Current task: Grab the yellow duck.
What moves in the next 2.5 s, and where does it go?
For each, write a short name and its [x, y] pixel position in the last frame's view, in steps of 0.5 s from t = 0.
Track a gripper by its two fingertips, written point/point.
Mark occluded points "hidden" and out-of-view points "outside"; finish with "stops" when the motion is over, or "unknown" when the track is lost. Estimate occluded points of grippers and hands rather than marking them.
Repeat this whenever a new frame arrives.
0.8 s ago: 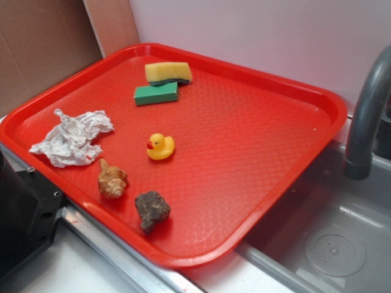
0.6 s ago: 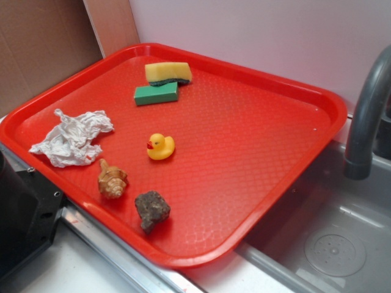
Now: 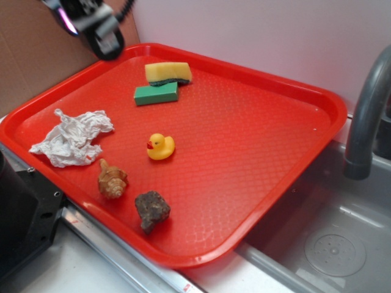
yellow rubber duck: [161, 147] [160, 147] [157, 146] [155, 146] [75, 52] hidden
robot's right gripper: [85, 33]/[110, 48] [148, 103]/[166, 131] [158, 138]/[175, 167] [145, 136]/[161, 153] [75, 59]/[98, 66] outside

